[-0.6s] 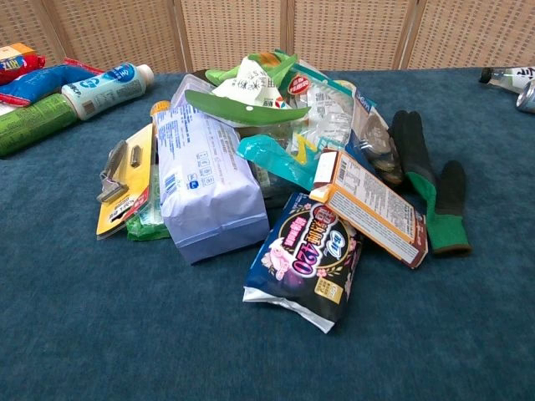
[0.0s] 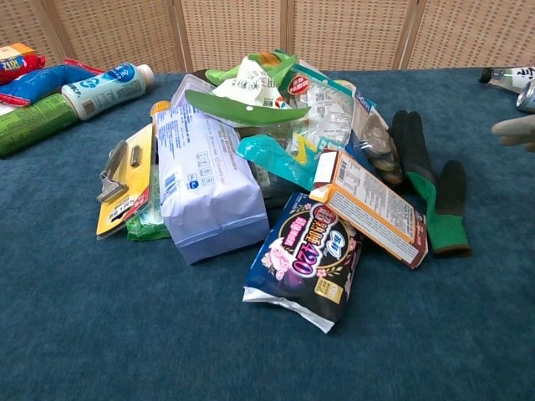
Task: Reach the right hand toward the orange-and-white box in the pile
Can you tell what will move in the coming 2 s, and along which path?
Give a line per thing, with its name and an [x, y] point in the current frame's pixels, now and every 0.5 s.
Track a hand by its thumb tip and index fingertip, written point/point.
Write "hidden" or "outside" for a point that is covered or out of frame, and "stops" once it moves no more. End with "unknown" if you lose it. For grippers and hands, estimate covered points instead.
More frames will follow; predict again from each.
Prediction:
orange-and-white box: [370, 207] [370, 207] [370, 207] [372, 211] [374, 221]
right robot hand: [533, 238]/[492, 129] [410, 245]/[384, 136] [370, 244]/[357, 143] [351, 237]/[347, 145] [344, 235]/[354, 170]

